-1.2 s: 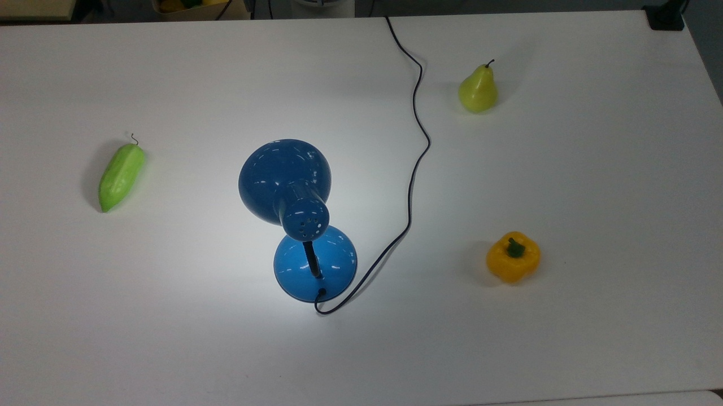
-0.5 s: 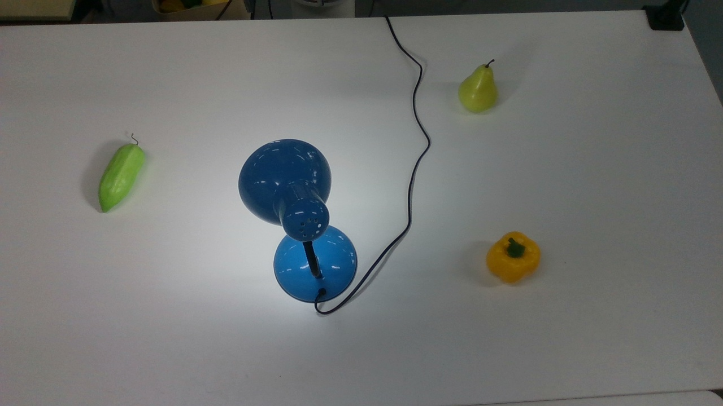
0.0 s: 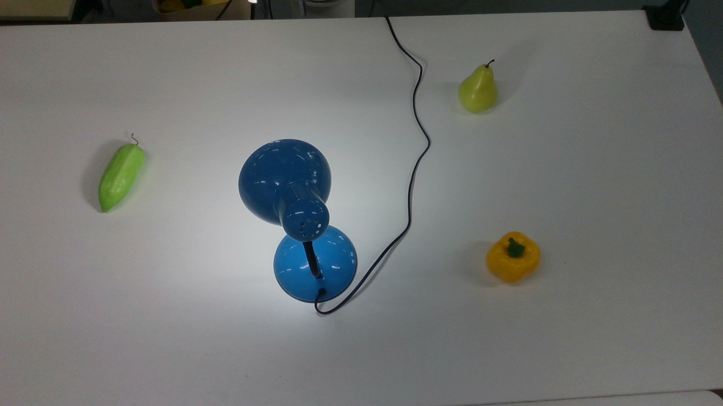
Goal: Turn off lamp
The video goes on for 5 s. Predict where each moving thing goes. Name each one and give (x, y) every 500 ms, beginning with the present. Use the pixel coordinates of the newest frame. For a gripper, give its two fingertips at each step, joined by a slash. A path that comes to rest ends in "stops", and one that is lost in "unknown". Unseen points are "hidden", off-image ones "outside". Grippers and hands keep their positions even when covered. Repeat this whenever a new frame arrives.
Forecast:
black robot gripper: (264, 17)/(270, 17) (287, 22)/(293, 22) (299, 30)/(306, 30) (316, 48)/(323, 48) (322, 93)/(327, 93) (325, 131)/(331, 131) (326, 167)/(332, 167) (322, 196)/(328, 196) (311, 213)/(316, 213) (307, 226)/(312, 226) (304, 231)/(309, 231)

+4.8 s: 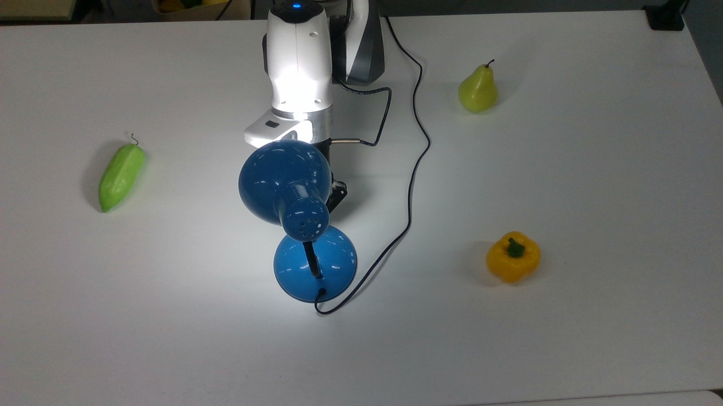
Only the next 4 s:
black robot gripper: (306, 231)/(312, 231) (301, 231)/(306, 231) (302, 232)/(307, 232) (304, 233)/(310, 233) (305, 228)/(311, 228) (303, 204)/(308, 204) (294, 95)/(333, 93) outside (259, 18)/(330, 16)

